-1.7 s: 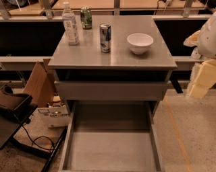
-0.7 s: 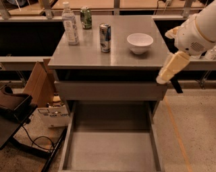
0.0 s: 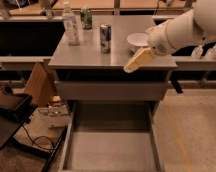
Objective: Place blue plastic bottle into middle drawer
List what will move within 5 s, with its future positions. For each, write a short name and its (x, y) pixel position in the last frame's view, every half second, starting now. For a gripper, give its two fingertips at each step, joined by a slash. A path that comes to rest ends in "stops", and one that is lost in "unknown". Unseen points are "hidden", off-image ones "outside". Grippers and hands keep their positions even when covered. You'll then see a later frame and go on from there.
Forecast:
clear plastic water bottle: (71, 25) (71, 25) (71, 25) (71, 25) (71, 25) (71, 25) (71, 25) (71, 25) (71, 25) (69, 25) (66, 25)
robot gripper with yellow fingers: (126, 70)/(146, 32) (103, 59)/(127, 28) (92, 50)/(117, 23) (87, 42)/(112, 19) (80, 36)/(104, 15) (72, 30)/(94, 12) (63, 24)/(83, 9) (56, 21)/(74, 7) (53, 22)/(70, 8) (52, 22)/(67, 11) (55, 19)/(63, 14)

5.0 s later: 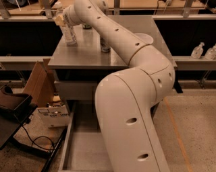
clear plastic water bottle: (66, 25) (65, 25) (62, 23) (59, 20) (60, 14) (76, 31) (98, 61) (108, 84) (107, 93) (105, 98) (101, 105)
robot gripper with yellow fingers: (55, 19)/(63, 14) (54, 20)/(62, 15) (51, 18)/(59, 12) (47, 13)/(57, 8) (46, 5)/(58, 1) (61, 24)/(76, 17) (85, 58)/(101, 48) (96, 80)/(114, 72) (96, 89)/(112, 81) (95, 95)/(111, 87) (92, 103)/(106, 95)

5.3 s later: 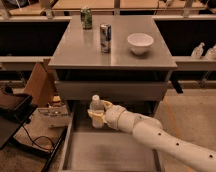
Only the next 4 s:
clear plastic water bottle: (97, 113) (96, 117) (94, 120) (96, 121) (97, 124) (99, 128) (99, 130) stops
robot gripper with yellow fingers: (88, 112)/(102, 101) (88, 116)/(101, 106) (86, 119)/(99, 109) (89, 121)/(99, 111) (91, 125)/(99, 114) (93, 129)/(101, 118) (93, 131)/(102, 121) (93, 133)/(102, 120) (93, 136)/(102, 120)

